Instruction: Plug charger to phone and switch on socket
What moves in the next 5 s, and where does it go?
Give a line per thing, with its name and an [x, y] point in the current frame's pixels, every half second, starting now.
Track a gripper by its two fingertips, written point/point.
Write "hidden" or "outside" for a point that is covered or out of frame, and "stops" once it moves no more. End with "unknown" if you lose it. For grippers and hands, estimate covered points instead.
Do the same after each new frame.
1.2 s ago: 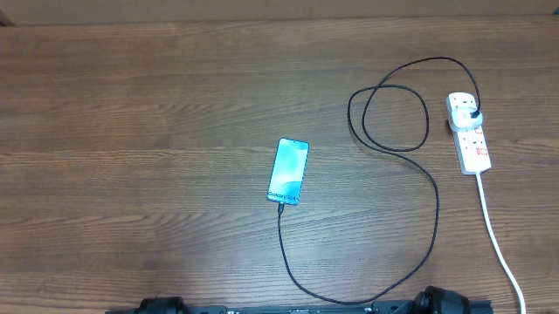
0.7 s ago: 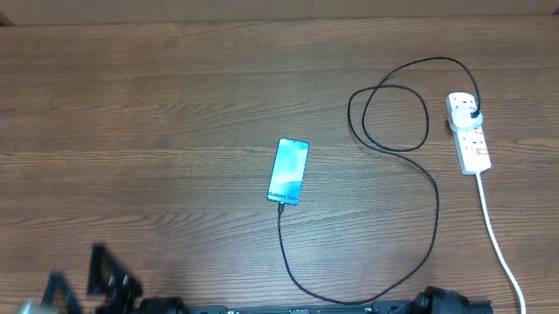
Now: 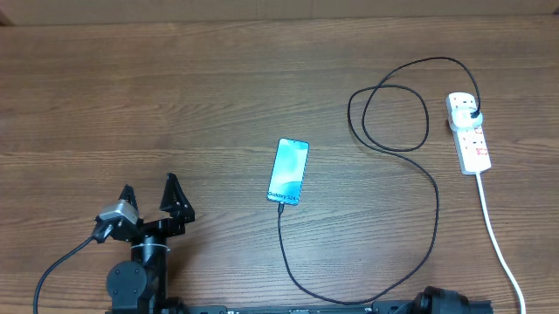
robot's left gripper: [130, 187]/[171, 175] [147, 186]/[191, 182] [149, 186]/[193, 182] stops
robot's right gripper: outside outside outside outside outside outside outside outside outside [446, 234]/[529, 204] [409, 179]/[459, 164]

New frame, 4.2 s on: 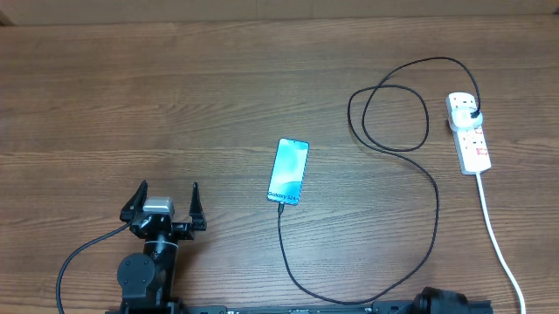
robot's right gripper: outside [422, 196]/[484, 171] [407, 176]/[454, 165] [406, 176]/[450, 172] [408, 175]/[452, 173] [403, 177]/[446, 172] [397, 178]/[440, 172] stops

